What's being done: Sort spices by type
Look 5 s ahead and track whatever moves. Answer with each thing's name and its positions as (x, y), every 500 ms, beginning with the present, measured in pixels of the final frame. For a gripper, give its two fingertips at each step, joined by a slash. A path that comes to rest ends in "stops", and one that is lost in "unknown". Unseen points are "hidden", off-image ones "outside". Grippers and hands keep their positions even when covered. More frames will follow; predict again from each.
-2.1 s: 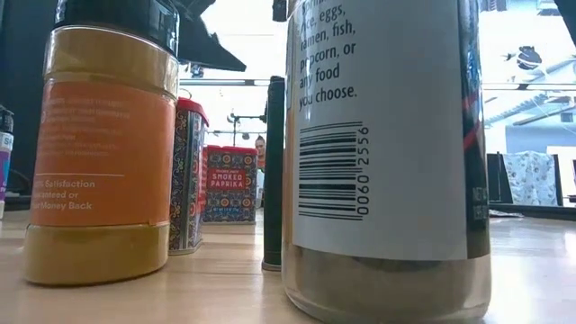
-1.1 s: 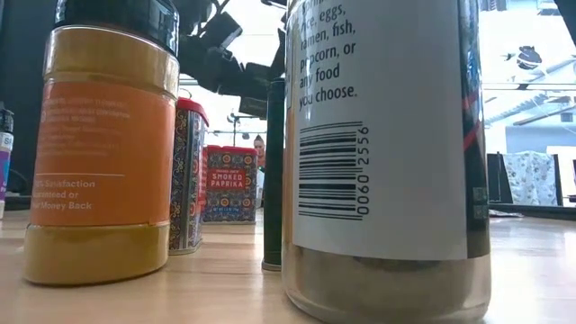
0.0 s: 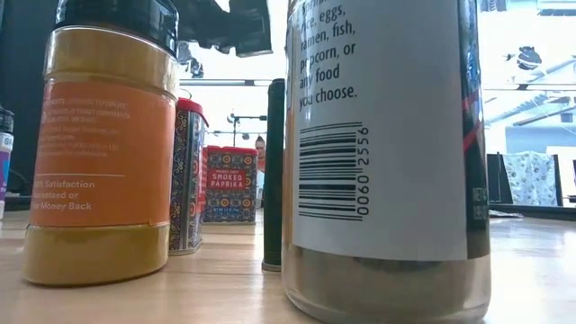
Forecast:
small dark green spice tin: hidden hidden hidden hidden hidden (271, 71) (270, 71) (270, 72) (248, 90) (214, 126) (207, 149)
left gripper: (301, 31)/(295, 38) (315, 22)/(308, 29) (313, 20)/(306, 27) (294, 33)/(288, 39) (275, 45)/(269, 51) (265, 51)/(259, 56) (266, 61)/(261, 66) (266, 59)/(261, 65) (247, 80)/(240, 85) (213, 115)/(207, 119) (208, 140)/(200, 142)
right gripper: (315, 86)/(321, 90) (324, 83)/(330, 88) (324, 83)/(330, 88) (309, 83)/(315, 88) (294, 83)/(299, 87) (284, 85)/(290, 88) (284, 85)/(290, 88) (286, 85)/(295, 90) outside outside outside

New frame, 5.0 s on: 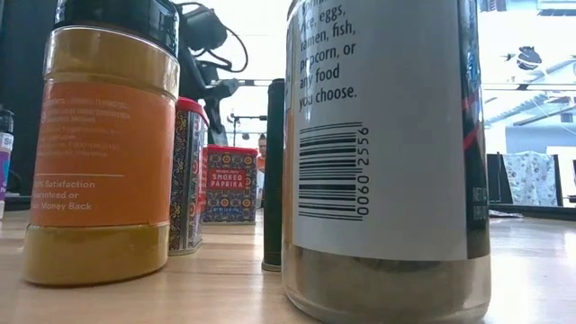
left gripper: (208, 140)/(200, 142) (212, 153)/(203, 155) (216, 166)/(206, 168) (218, 174)/(207, 175) (219, 178)/(208, 179) (219, 182)/(208, 184) (220, 183)/(208, 184) (220, 183)/(208, 184) (220, 183)/(208, 184) (225, 181)/(206, 183) (227, 141)/(208, 142)

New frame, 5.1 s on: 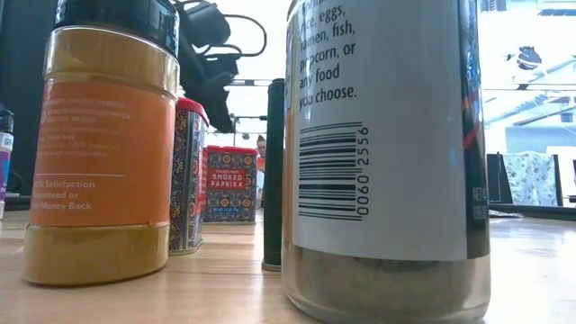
left gripper: (228, 131)/(209, 131) (218, 153)/(198, 153) (217, 171)/(198, 171) (220, 177)/(200, 177) (220, 178)/(201, 178) (219, 179)/(200, 179) (219, 175)/(199, 175) (218, 177)/(199, 177) (219, 183)/(202, 183) (218, 179)/(202, 179) (221, 174)/(206, 175)

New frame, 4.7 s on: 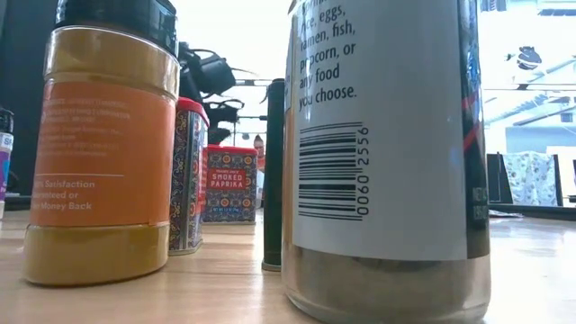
left gripper: (217, 176)/(201, 176) (224, 173)/(209, 175) (226, 175)/(210, 176) (227, 177)/(209, 179) (229, 179)/(209, 181) (246, 130)/(231, 125) (212, 115)/(189, 112) (153, 86)/(131, 86) outside outside outside
right gripper: outside outside outside outside outside outside outside outside (233, 84)/(240, 101) (235, 124)/(242, 133) (239, 191)/(245, 187)

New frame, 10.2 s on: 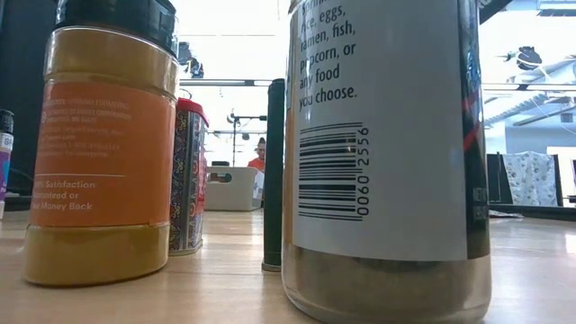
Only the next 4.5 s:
right gripper: outside outside outside outside outside outside outside (423, 148)/(436, 148) (441, 168)/(456, 168) (455, 184)/(471, 184)

